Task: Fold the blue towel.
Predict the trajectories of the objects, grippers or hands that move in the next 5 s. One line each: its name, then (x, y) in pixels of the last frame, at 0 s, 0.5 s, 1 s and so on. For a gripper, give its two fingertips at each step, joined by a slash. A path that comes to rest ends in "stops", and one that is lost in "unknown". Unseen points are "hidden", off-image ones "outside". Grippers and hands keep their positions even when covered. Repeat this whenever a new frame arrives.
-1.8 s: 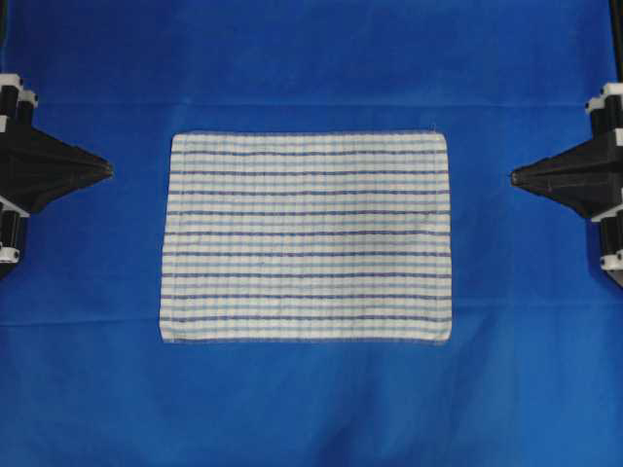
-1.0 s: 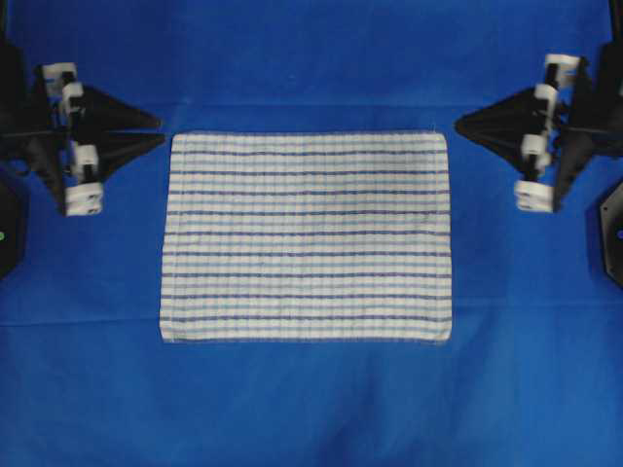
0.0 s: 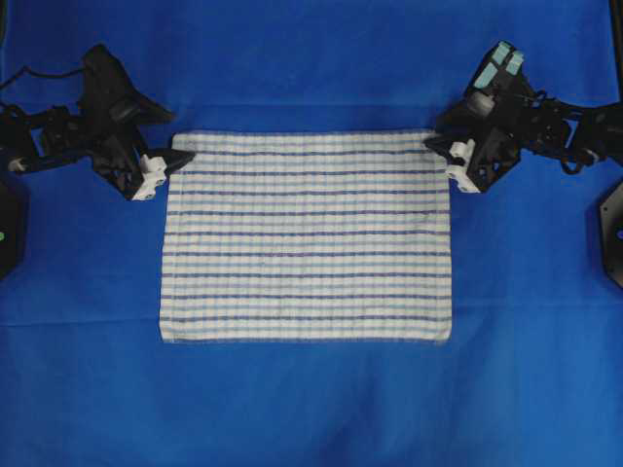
blue-striped white towel: (307, 237) (308, 235) (308, 234) (308, 232) (307, 242) (307, 268) (307, 280) stops
robot's left gripper: (172, 114)/(195, 158) (186, 141)/(188, 146) (186, 132)/(188, 137) (184, 120)/(186, 125) (186, 162)/(187, 167) (175, 248)/(175, 254) (178, 296)/(177, 302) (177, 280)/(172, 318) (181, 251)/(178, 296) (182, 221)/(184, 264) (174, 220)/(178, 258)
robot's right gripper: (425, 153)/(447, 113) (427, 142)/(436, 126) (426, 133)/(435, 117) (431, 131)/(441, 115) (437, 165)/(445, 148) (443, 248)/(446, 229) (443, 295)/(444, 275) (440, 308)/(441, 287) (431, 302)/(438, 249) (425, 259)/(439, 210) (426, 252)/(442, 206)

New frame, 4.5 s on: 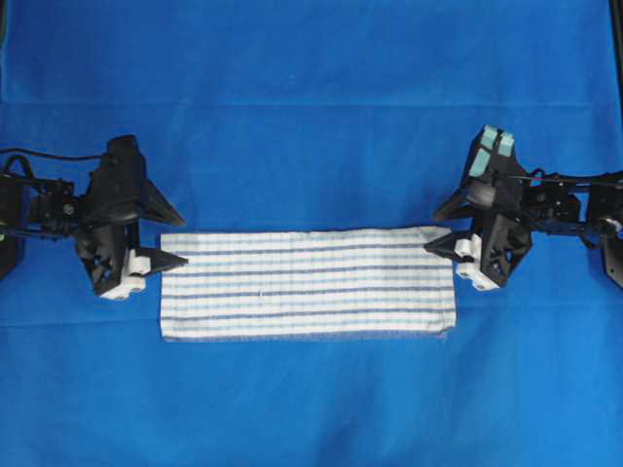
blue-striped white towel: (308, 284) (308, 284) (308, 284) (308, 275) (309, 236) (316, 213) (350, 196) (378, 191) (404, 190) (415, 190) (374, 200)
robot's left gripper: (182, 220)/(185, 262) (173, 221)/(178, 257) (172, 237)/(172, 243) (173, 230)/(174, 236) (163, 210)/(163, 217) (177, 232)/(177, 239) (266, 320)/(265, 327) (385, 353)/(384, 361) (419, 348)/(418, 355) (424, 338)/(424, 346) (347, 330)/(347, 337)
robot's right gripper: (425, 258)/(439, 209) (426, 252)/(442, 206) (434, 244)/(439, 229) (435, 243)/(438, 226) (451, 231)/(452, 212) (443, 184)/(447, 166) (427, 86)/(436, 70) (383, 45)/(393, 29) (388, 35)/(398, 19) (412, 46)/(423, 31) (348, 55)/(357, 40)

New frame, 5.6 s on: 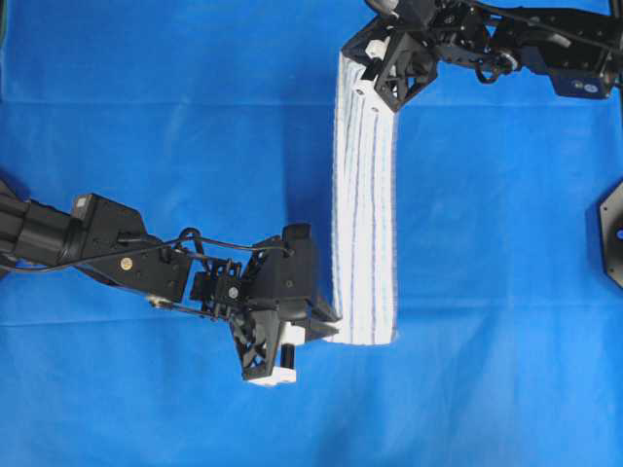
blue-striped white towel: (365, 201) (344, 203) (344, 203) (344, 203) (344, 203) (344, 203) (344, 203) (344, 200) (345, 193) (346, 182) (347, 181)
robot's left gripper: (338, 323)/(338, 336) (315, 296)/(312, 350) (272, 217)/(270, 273) (200, 135)/(203, 193) (225, 109)/(235, 162) (266, 50)/(292, 101) (291, 49)/(318, 93) (301, 53)/(316, 75) (311, 67)/(314, 71) (311, 40)/(314, 45) (311, 36)/(314, 41)
robot's right gripper: (340, 55)/(350, 40) (337, 65)/(364, 19) (388, 103)/(410, 48) (446, 149)/(461, 91) (431, 121)/(453, 69) (400, 86)/(432, 39) (389, 90)/(422, 49) (390, 85)/(409, 62) (394, 82)/(405, 67) (396, 53)/(408, 38) (397, 55)/(410, 39)

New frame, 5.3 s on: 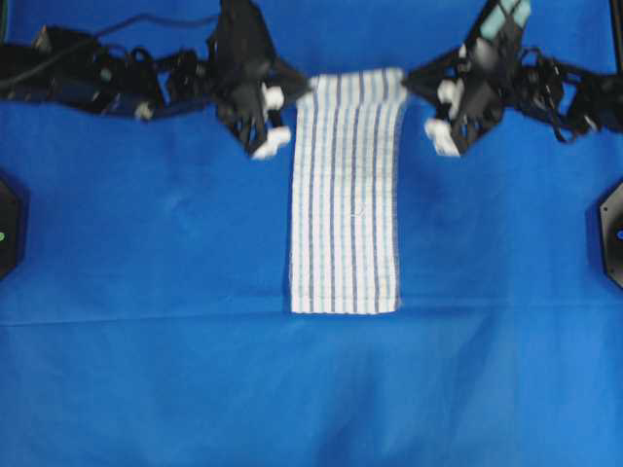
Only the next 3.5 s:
blue-striped white towel: (347, 191) (346, 221) (344, 237) (344, 242) stops
robot's left gripper: (313, 84)/(315, 89) (312, 188)/(312, 195) (299, 260)/(299, 267) (294, 270)/(293, 277) (299, 257)/(296, 293) (276, 239)/(270, 287) (176, 201)/(166, 256) (91, 168)/(85, 222)
robot's right gripper: (400, 91)/(411, 73) (399, 190)/(404, 169) (398, 255)/(400, 233) (395, 273)/(396, 251) (389, 287)/(393, 246) (386, 294)/(386, 233) (467, 252)/(460, 178) (531, 209)/(534, 143)

